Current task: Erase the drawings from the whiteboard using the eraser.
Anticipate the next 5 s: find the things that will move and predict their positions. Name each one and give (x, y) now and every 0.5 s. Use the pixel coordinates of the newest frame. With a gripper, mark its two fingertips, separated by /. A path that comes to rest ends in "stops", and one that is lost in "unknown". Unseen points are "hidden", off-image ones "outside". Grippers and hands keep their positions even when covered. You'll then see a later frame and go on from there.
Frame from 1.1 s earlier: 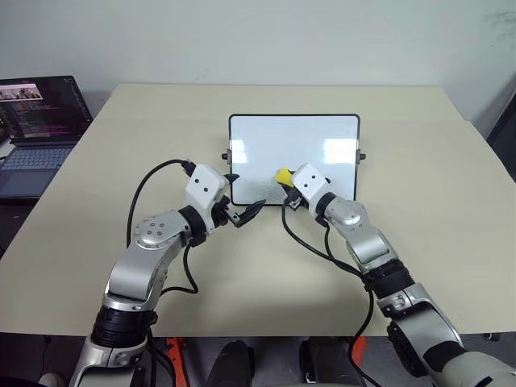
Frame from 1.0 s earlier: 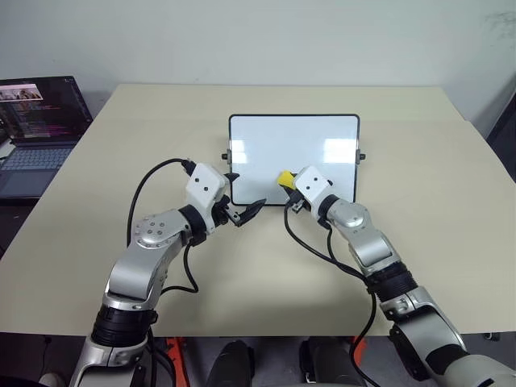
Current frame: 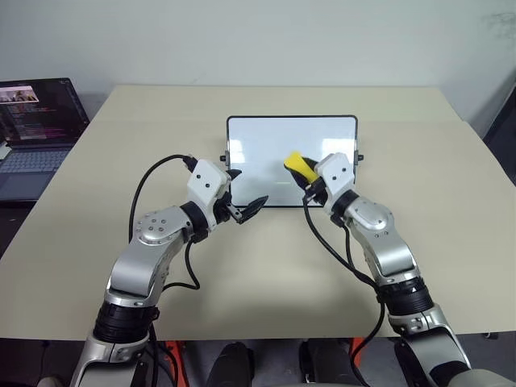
yellow whiteboard eraser: (300, 167) (296, 171) (304, 183) (315, 189) (328, 180) (340, 172) (351, 171) (384, 190) (395, 209) (391, 213) (386, 213)
left gripper: (242, 171)/(268, 195) (242, 171)/(268, 195) (242, 171)/(268, 195) (242, 171)/(269, 195) (243, 171)/(269, 195) (248, 171)/(274, 196) (257, 172)/(281, 199) (278, 194)/(294, 227) (283, 209)/(294, 246) stops
right gripper: (285, 167)/(301, 157) (283, 172)/(296, 161) (295, 186)/(305, 174) (306, 193)/(317, 181) (315, 180)/(331, 171) (326, 170)/(344, 163) (336, 169)/(355, 163) (371, 187)/(390, 182) (382, 206)/(402, 202) (379, 209)/(399, 206) (375, 209)/(394, 206)

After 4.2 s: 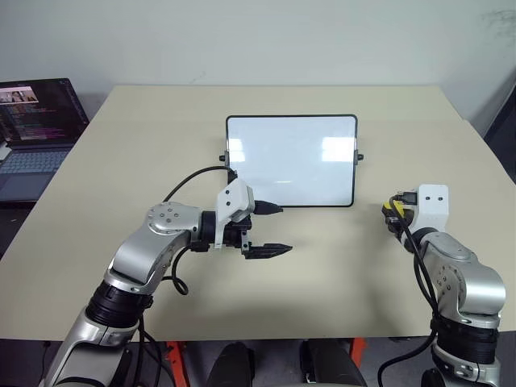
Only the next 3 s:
yellow whiteboard eraser: (394, 213) (389, 213) (384, 213) (381, 214) stops
left gripper: (283, 210)/(293, 248) (282, 210)/(292, 247) (281, 209)/(291, 246) (280, 208)/(290, 245) (278, 202)/(290, 238) (232, 201)/(260, 220) (194, 218)/(232, 226)
right gripper: (382, 210)/(402, 206) (378, 209)/(397, 206) (373, 209)/(393, 206) (368, 208)/(392, 207) (368, 205)/(403, 205) (382, 205)/(423, 205) (391, 226)/(432, 226)

